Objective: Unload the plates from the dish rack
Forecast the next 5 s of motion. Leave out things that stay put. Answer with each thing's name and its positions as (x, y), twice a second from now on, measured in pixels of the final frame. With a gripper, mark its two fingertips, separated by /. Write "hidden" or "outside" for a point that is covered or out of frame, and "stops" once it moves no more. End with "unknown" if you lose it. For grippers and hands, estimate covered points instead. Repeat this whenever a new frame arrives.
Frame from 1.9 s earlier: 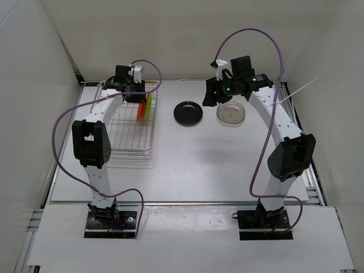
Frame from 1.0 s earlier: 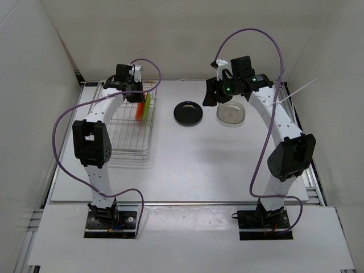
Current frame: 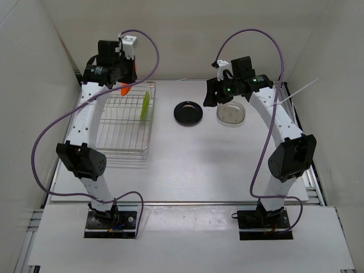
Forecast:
orange plate: (129, 79) (160, 100) (190, 106) (193, 105) (195, 101) (197, 93) (196, 103) (194, 110) (192, 110) (189, 112) (189, 113)
robot's left gripper: (136, 77)/(137, 77) (166, 115)/(166, 115) (191, 123)/(190, 124) (195, 122)/(195, 123) (193, 124)/(193, 124) (181, 118)/(175, 136) (115, 81)/(129, 97) (120, 85)/(139, 95) (121, 87)/(141, 97) (122, 93)/(141, 103) (129, 93)/(147, 97)
robot's right gripper: (204, 104)/(213, 101) (215, 92)/(223, 91) (205, 99)/(210, 96) (204, 100)/(207, 98) (206, 99)/(206, 99) (210, 91)/(210, 91) (209, 101)/(209, 101) (206, 104)/(206, 104) (204, 106)/(206, 106) (202, 106)/(208, 106) (213, 98)/(227, 97)

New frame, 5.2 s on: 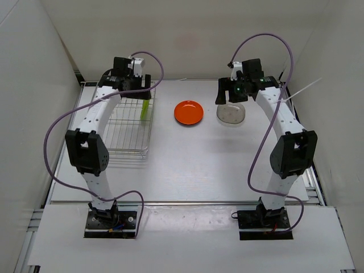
green plate: (145, 106) (145, 106) (145, 106) (144, 106) (144, 104) (141, 94) (145, 89) (178, 112) (194, 111) (196, 111) (200, 105)
robot's left gripper: (135, 96)/(150, 98) (138, 98)/(147, 98) (140, 99)/(149, 99) (147, 100)/(147, 100) (147, 99)/(147, 99) (146, 87)/(146, 87) (154, 92)/(155, 92) (184, 128)/(184, 128) (195, 129)/(195, 130) (197, 129)/(197, 130) (184, 122)/(177, 140)
robot's right gripper: (216, 103)/(230, 101) (217, 108)/(231, 106) (217, 108)/(230, 106) (216, 108)/(230, 106) (216, 110)/(230, 109) (216, 110)/(230, 109) (220, 98)/(232, 98) (211, 101)/(220, 97) (209, 104)/(213, 102) (210, 105)/(210, 105) (220, 94)/(220, 94)

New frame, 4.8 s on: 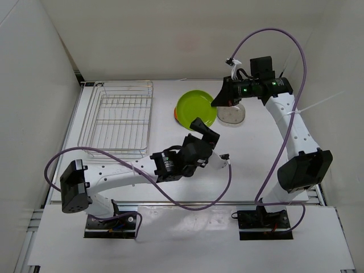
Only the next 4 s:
green plate: (197, 110) (206, 98) (200, 99) (198, 104) (192, 110) (189, 112) stops
robot's left gripper: (199, 119)/(193, 136) (147, 86)/(152, 106) (101, 88)/(121, 96) (98, 86)/(120, 92) (98, 87)/(120, 92) (98, 90)/(120, 95) (98, 103)/(119, 105) (86, 102)/(107, 100) (82, 111)/(103, 108)
robot's right gripper: (212, 104)/(212, 104) (220, 95)/(220, 95) (213, 97)/(213, 97) (211, 104)/(211, 104) (205, 104)/(206, 104) (200, 105)/(208, 105) (220, 84)/(239, 81) (266, 105)/(289, 105) (279, 110)/(303, 112)

